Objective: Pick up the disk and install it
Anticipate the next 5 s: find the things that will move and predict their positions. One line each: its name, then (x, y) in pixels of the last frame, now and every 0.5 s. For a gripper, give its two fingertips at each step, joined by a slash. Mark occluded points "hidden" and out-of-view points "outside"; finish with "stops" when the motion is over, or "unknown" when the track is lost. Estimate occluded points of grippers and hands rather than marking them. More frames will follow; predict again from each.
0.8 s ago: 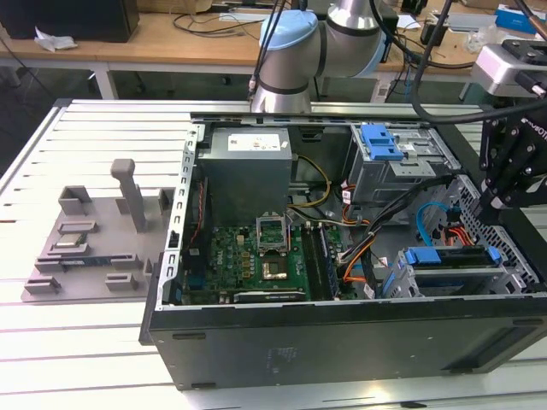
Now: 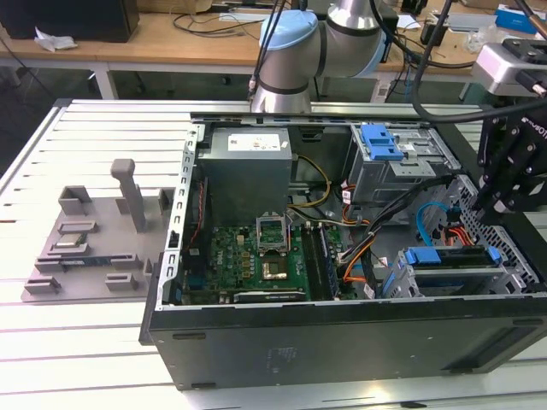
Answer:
gripper: (473, 212)/(479, 221) (469, 206)/(477, 220) (445, 207)/(452, 220) (441, 210)/(449, 223) (444, 214)/(446, 218) (445, 218)/(448, 222) (446, 233)/(449, 237) (445, 242)/(448, 246) (447, 245)/(450, 249) stops

